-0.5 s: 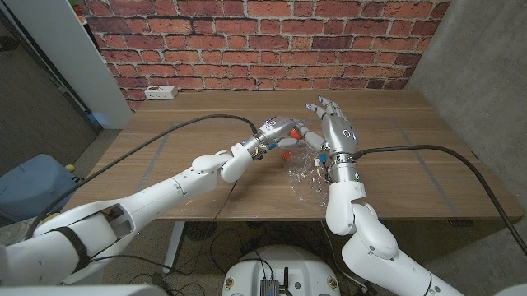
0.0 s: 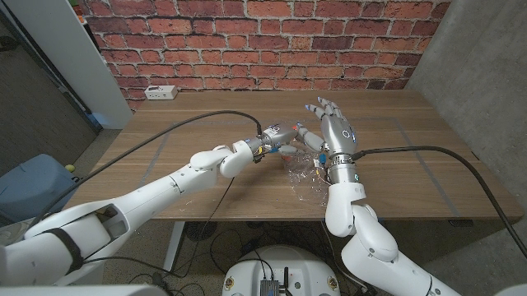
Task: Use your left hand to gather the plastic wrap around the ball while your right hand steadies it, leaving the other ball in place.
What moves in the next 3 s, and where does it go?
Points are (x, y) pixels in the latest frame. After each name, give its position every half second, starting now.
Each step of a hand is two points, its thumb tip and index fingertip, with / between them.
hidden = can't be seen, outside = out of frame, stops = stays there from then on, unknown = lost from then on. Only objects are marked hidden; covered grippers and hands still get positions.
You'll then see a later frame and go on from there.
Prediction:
left robot hand: (300, 151)/(303, 143) (299, 155)/(302, 147) (298, 160)/(302, 151) (298, 157)/(302, 148) (300, 145)/(304, 132) (296, 130)/(298, 115) (289, 121)/(290, 106)

